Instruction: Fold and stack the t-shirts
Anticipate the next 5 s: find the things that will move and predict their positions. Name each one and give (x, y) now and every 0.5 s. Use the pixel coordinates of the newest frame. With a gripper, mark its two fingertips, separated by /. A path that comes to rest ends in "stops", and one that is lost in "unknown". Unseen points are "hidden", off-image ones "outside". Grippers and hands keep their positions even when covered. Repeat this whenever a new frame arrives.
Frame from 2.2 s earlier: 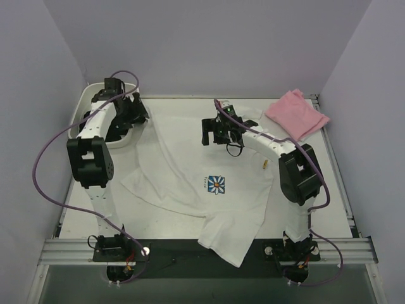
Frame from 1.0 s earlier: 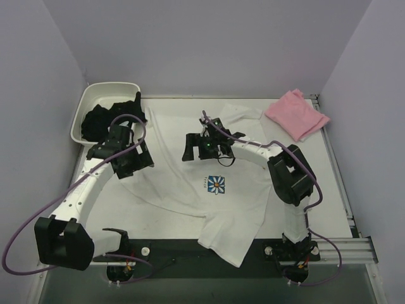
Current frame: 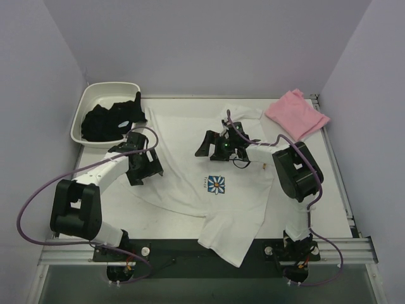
white t-shirt with daisy print: (206, 174) (206, 174) (205, 175) (203, 176) (202, 176) (202, 176) (202, 176) (203, 174) (208, 166) (212, 159) (213, 156)
robot's left gripper: (143, 183)/(161, 174) (140, 189)/(158, 180) (137, 201)/(153, 188) (131, 214)/(147, 198) (134, 183)/(150, 169) (146, 173)/(164, 163) (145, 178)/(164, 171) (146, 180)/(165, 174) (156, 167)/(174, 162) (161, 158)/(179, 154) (156, 158)/(175, 154)
robot's right gripper: (196, 154)/(211, 158) (197, 154)/(212, 158) (198, 154)/(212, 158) (199, 154)/(213, 159) (209, 156)/(229, 154) (221, 177)/(242, 179) (233, 183)/(255, 183) (232, 184)/(254, 185) (241, 171)/(262, 175) (242, 161)/(263, 165) (243, 155)/(265, 157)

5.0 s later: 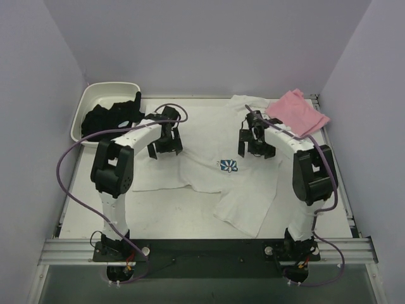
robot's left gripper: (157, 158)/(176, 154) (140, 175)/(160, 168) (134, 197)/(152, 186) (133, 195)/(148, 184) (131, 190)/(140, 182) (135, 182)/(137, 180) (137, 184)/(137, 184) (137, 188)/(137, 188) stops
robot's right gripper: (243, 156)/(265, 158) (248, 172)/(272, 175) (245, 187)/(268, 189) (243, 188)/(265, 188) (241, 187)/(264, 187) (241, 187)/(264, 187) (239, 194)/(261, 195) (243, 218)/(263, 222) (246, 231)/(263, 236) (248, 232)/(256, 234) (251, 233)/(253, 234)

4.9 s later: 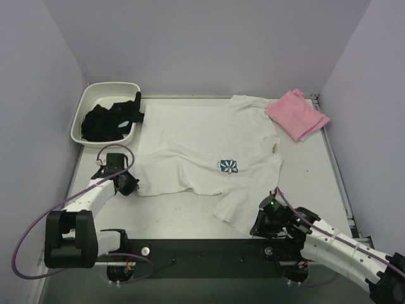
white t-shirt with daisy print: (213, 158) (212, 157) (211, 155) (209, 153) (209, 151) (209, 149) (209, 146) (209, 145) stops
robot's left gripper: (137, 187)/(137, 187) (137, 187)/(137, 187) (131, 179)/(131, 179) (128, 180)/(128, 180) (129, 181)/(129, 181) (130, 165)/(130, 165) (133, 164)/(133, 164) (135, 159)/(135, 159) (129, 168)/(140, 156) (133, 164)/(146, 151) (135, 163)/(150, 150)
robot's right gripper: (251, 233)/(253, 234) (254, 230)/(255, 231) (260, 205)/(261, 205) (281, 200)/(283, 200) (288, 194)/(289, 195) (278, 166)/(279, 167) (273, 145)/(274, 146) (269, 135)/(270, 136) (261, 128)/(262, 128) (252, 126)/(253, 127) (237, 115)/(256, 124)

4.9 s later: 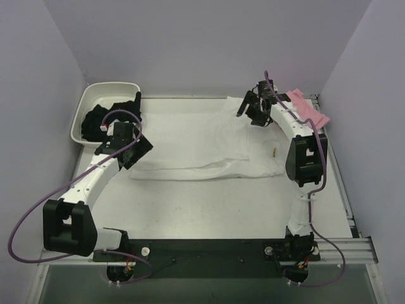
robot's left gripper: (135, 160)/(150, 148) (138, 167)/(154, 155) (141, 169)/(157, 157) (141, 169)/(156, 158) (141, 170)/(157, 159) (141, 170)/(157, 159) (141, 170)/(157, 159) (141, 170)/(157, 159) (141, 170)/(156, 159) (140, 172)/(156, 162) (141, 173)/(157, 162)
robot's right gripper: (238, 115)/(252, 123) (238, 129)/(259, 136) (239, 153)/(254, 158) (242, 153)/(248, 155) (245, 158)/(252, 160) (245, 158)/(251, 161) (246, 160)/(247, 161) (242, 147)/(243, 147) (224, 131)/(225, 131) (215, 131)/(234, 136) (242, 144)/(264, 150)

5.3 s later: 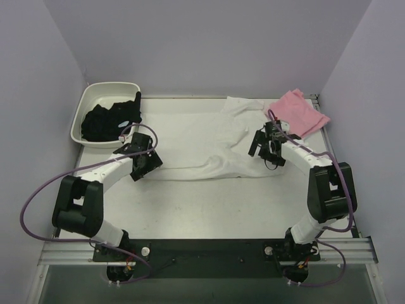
robot's left gripper: (143, 176)/(158, 166) (141, 178)/(156, 169) (134, 187)/(150, 177) (135, 173)/(151, 162) (142, 175)/(157, 164) (142, 177)/(157, 167) (141, 180)/(155, 170) (134, 195)/(149, 184) (134, 181)/(150, 169) (139, 177)/(154, 166) (141, 173)/(156, 163)
robot's right gripper: (252, 155)/(273, 163) (256, 165)/(276, 174) (264, 177)/(285, 188) (256, 159)/(277, 170) (245, 155)/(264, 165) (245, 162)/(264, 171) (248, 165)/(266, 175) (255, 181)/(275, 192) (241, 163)/(262, 170) (209, 165)/(229, 166) (188, 172)/(207, 170)

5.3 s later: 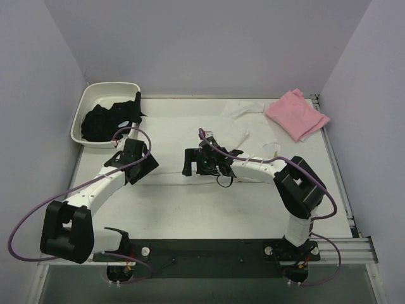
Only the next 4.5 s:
robot's left gripper: (140, 176)/(155, 165) (138, 177)/(153, 166) (137, 177)/(152, 166) (136, 178)/(151, 167) (135, 180)/(150, 169) (139, 179)/(154, 168) (142, 171)/(156, 160) (138, 155)/(151, 143) (162, 152)/(178, 143) (166, 165)/(183, 159)
robot's right gripper: (183, 173)/(202, 171) (177, 173)/(196, 172) (173, 167)/(192, 166) (171, 160)/(190, 159) (169, 152)/(190, 149) (183, 154)/(205, 148) (196, 166)/(217, 160) (203, 171)/(226, 165) (233, 161)/(255, 164) (235, 163)/(257, 166)

